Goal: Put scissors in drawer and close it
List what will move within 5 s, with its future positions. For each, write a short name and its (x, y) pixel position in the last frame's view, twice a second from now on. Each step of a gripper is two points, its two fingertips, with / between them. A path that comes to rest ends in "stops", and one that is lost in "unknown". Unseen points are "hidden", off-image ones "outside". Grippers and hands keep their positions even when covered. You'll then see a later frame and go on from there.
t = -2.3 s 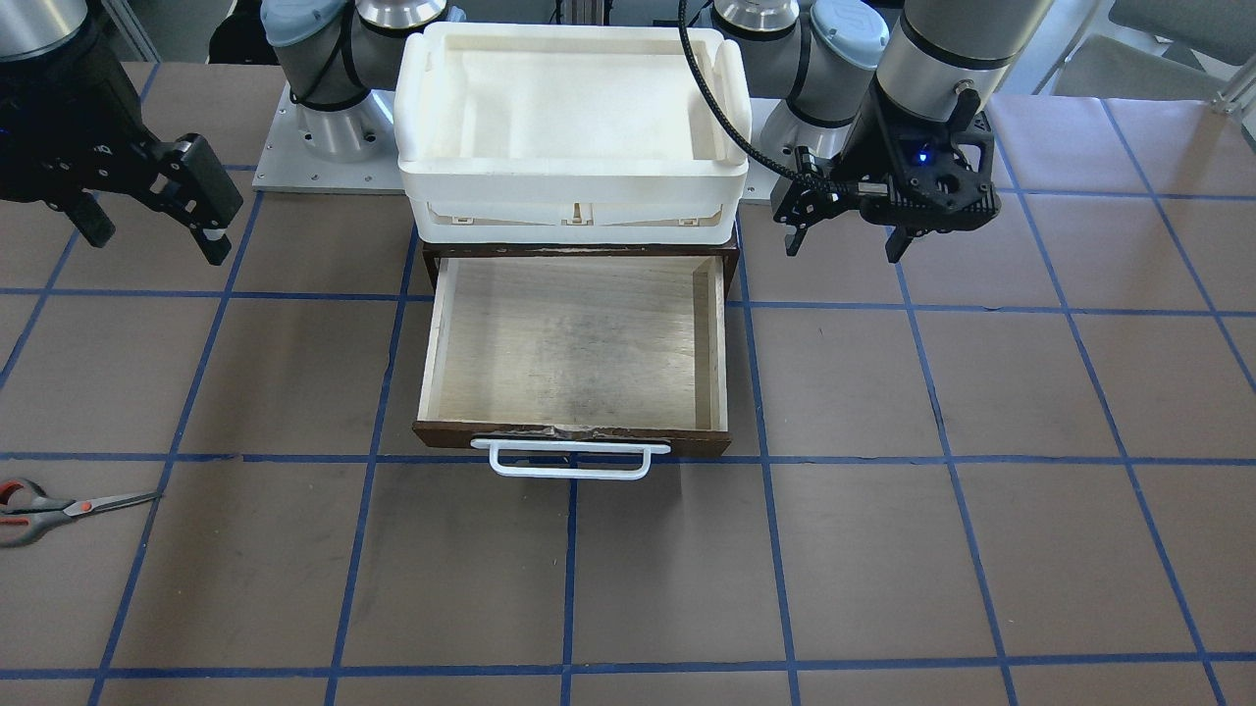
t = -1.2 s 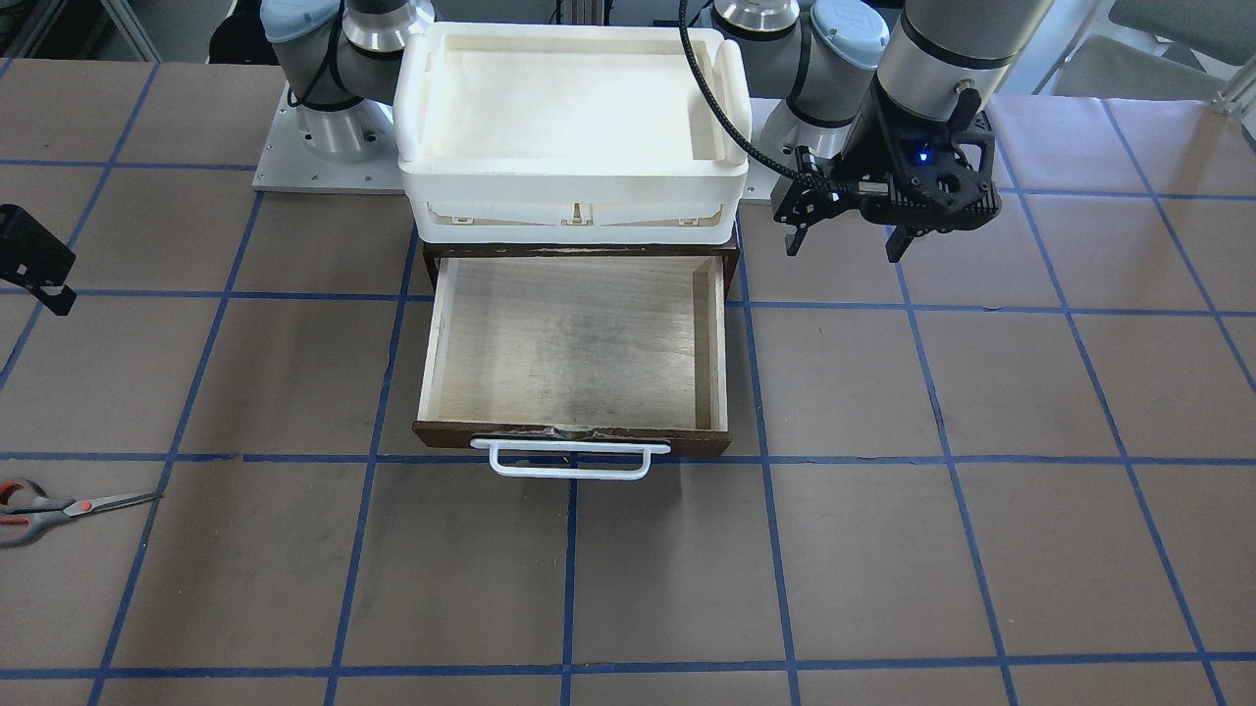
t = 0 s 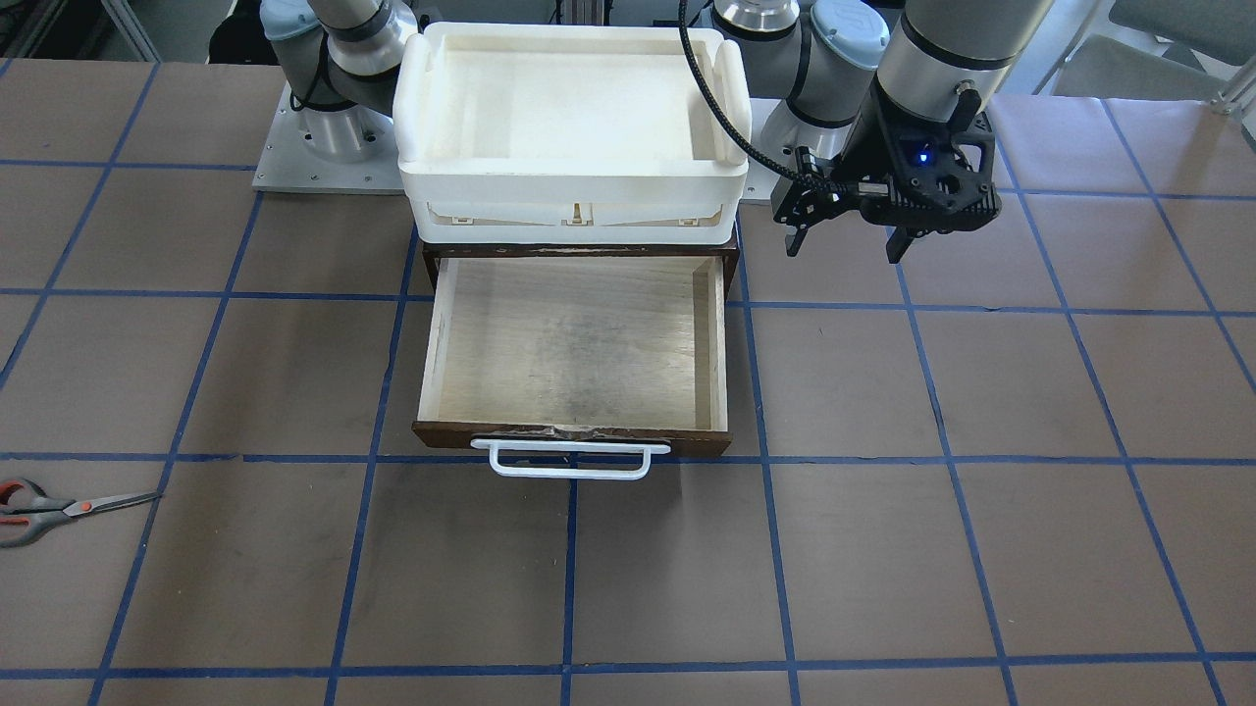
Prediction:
left gripper: outside outside (0, 376)/(23, 387) (0, 418)/(15, 417) (0, 460)/(7, 448) (1, 501)/(1, 477) (11, 520)/(18, 492) (20, 537)/(34, 504) (24, 531)/(35, 504) (22, 525)/(31, 502) (18, 520)/(25, 499)

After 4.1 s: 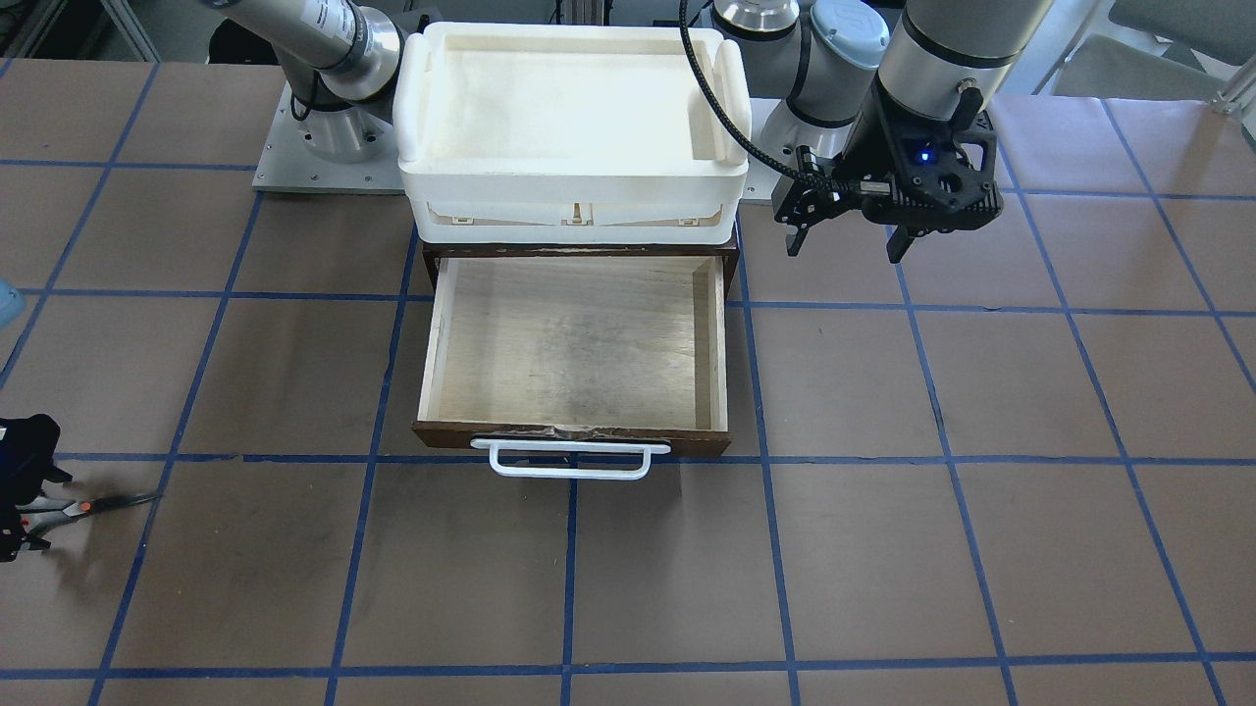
orange-handled scissors: (55, 510) (48, 507) (41, 504) (56, 491) (139, 446) (253, 403) (434, 365) (498, 361) (545, 361) (571, 370) (574, 377)
left gripper: (25, 529)/(35, 504) (21, 524)/(30, 501) (17, 518)/(24, 498) (33, 503)/(39, 485) (111, 459)/(117, 441) (228, 418)/(233, 400) (426, 382)/(430, 365) (490, 378)/(493, 361) (538, 379)/(540, 361) (565, 386)/(567, 368) (462, 382)/(485, 375)
right gripper: (791, 253)/(895, 261) (791, 253)/(895, 261) (791, 253)/(895, 261) (791, 253)/(895, 261) (791, 253)/(895, 261) (791, 253)/(895, 261) (791, 253)/(895, 261) (791, 253)/(895, 261) (791, 253)/(895, 261) (791, 253)/(895, 261) (782, 279)/(886, 284)

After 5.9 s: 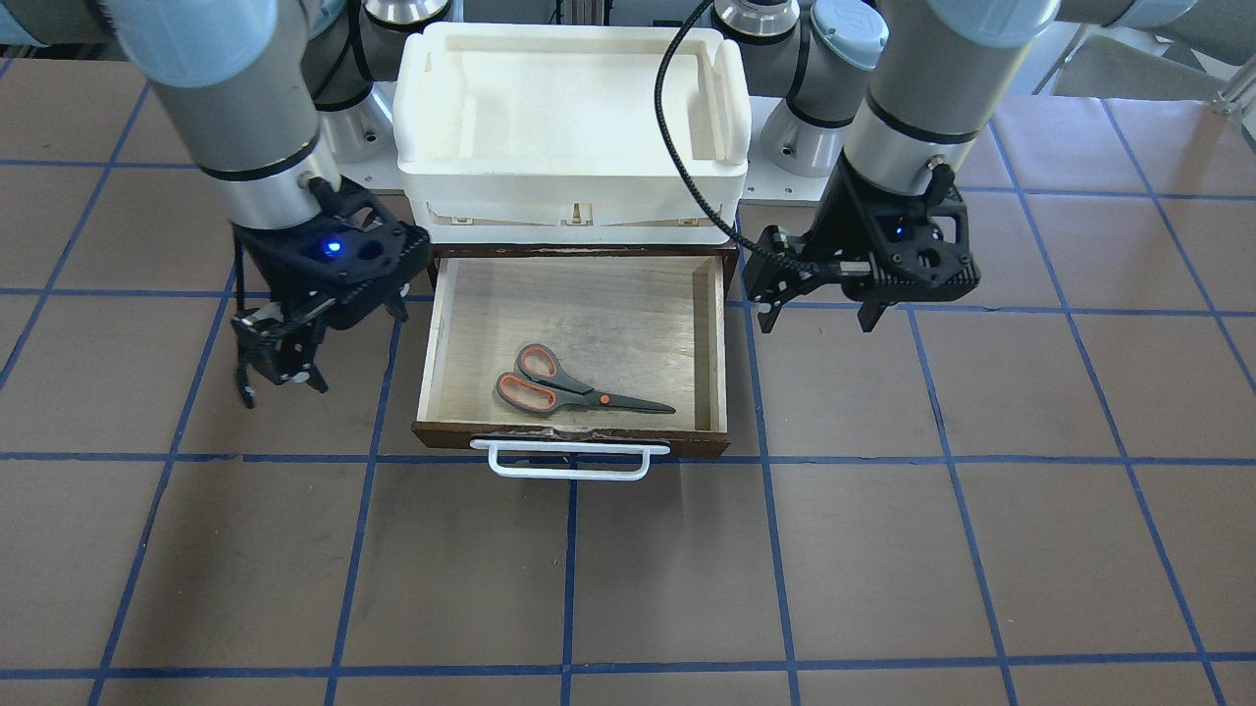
orange-handled scissors: (575, 390) (575, 390) (575, 390) (575, 390) (575, 390) (575, 390) (575, 390) (576, 388) (579, 382) (582, 354) (585, 329)
wooden drawer with white handle: (573, 357) (573, 357) (573, 357) (573, 357) (573, 357) (573, 357) (573, 357) (575, 355) (579, 348) (582, 324) (585, 299)
left gripper: (255, 375)/(318, 388) (205, 348)/(318, 321) (188, 325)/(302, 314) (175, 303)/(284, 314) (162, 297)/(270, 316) (154, 299)/(262, 319) (149, 300)/(257, 322) (138, 298)/(245, 320) stops
right gripper: (765, 329)/(867, 329) (660, 422)/(760, 420) (609, 480)/(703, 479) (563, 533)/(651, 535) (546, 550)/(620, 551) (544, 551)/(605, 551) (546, 551)/(597, 551) (548, 539)/(594, 539) (546, 525)/(589, 525) (546, 486)/(589, 486) (546, 447)/(590, 447)

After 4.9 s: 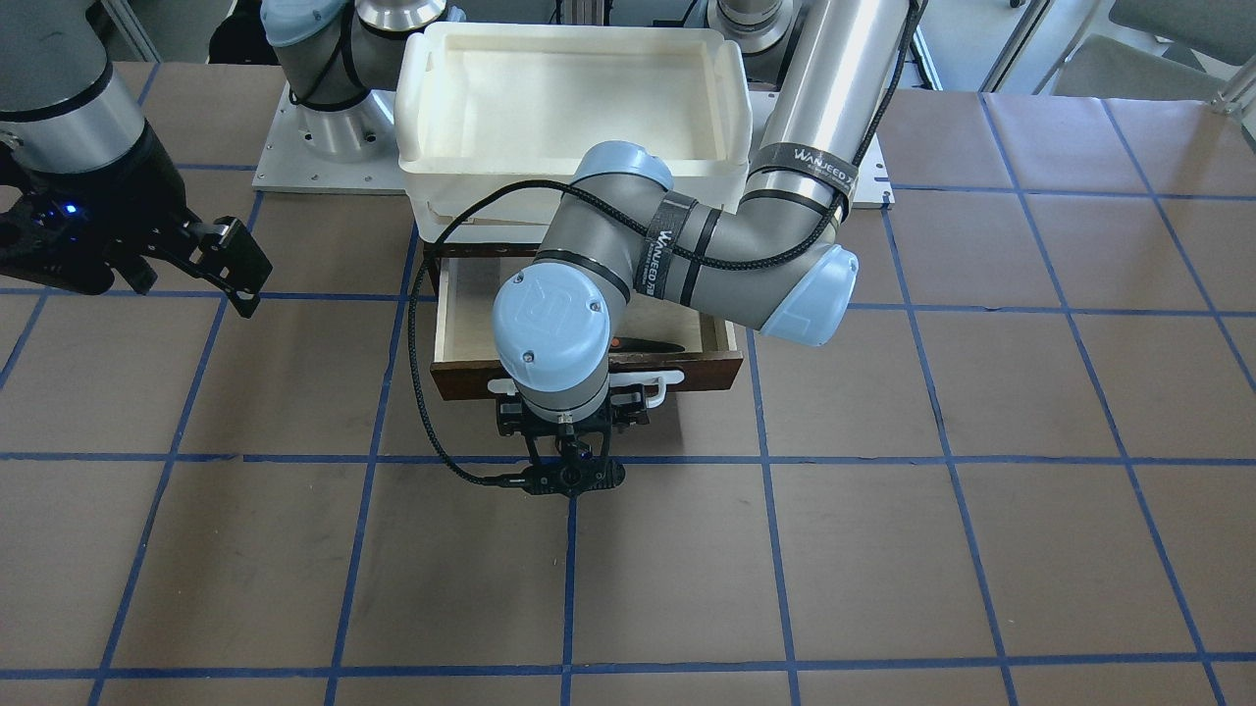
wooden drawer with white handle: (585, 302) (585, 275) (584, 255) (582, 240) (581, 225) stops
left gripper: (141, 290)/(247, 314) (143, 289)/(249, 312) (143, 288)/(249, 312) (142, 288)/(248, 312) (141, 288)/(247, 312) (141, 288)/(247, 312) (149, 288)/(254, 311) (164, 287)/(269, 309) (185, 284)/(290, 307) (204, 281)/(310, 306) (202, 282)/(308, 307)
right gripper: (546, 451)/(589, 451) (553, 415)/(596, 415) (556, 390)/(599, 390) (557, 370)/(600, 370) (557, 350)/(600, 350) (590, 326)/(654, 323) (661, 300)/(746, 295) (767, 271)/(867, 266) (815, 265)/(920, 259) (816, 273)/(920, 267) (804, 273)/(906, 269)

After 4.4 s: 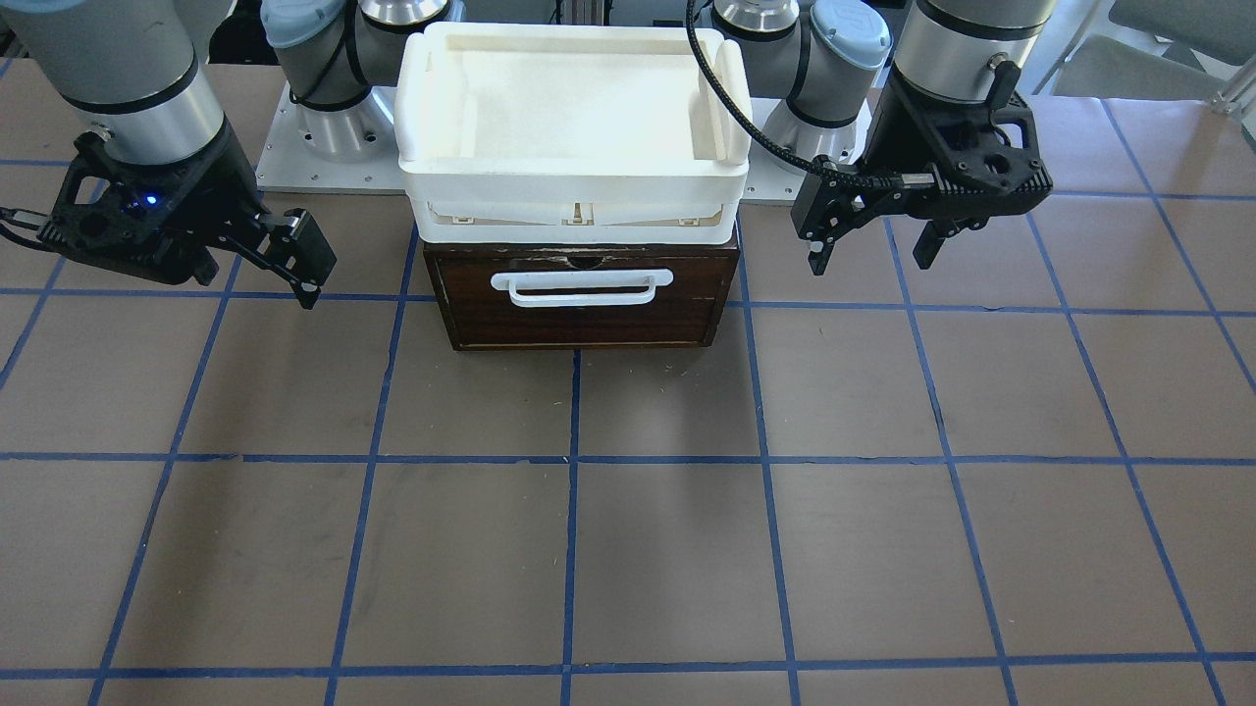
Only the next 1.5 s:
right gripper: (818, 273)/(922, 267) (806, 273)/(909, 269) (794, 273)/(895, 271) (785, 273)/(885, 273)

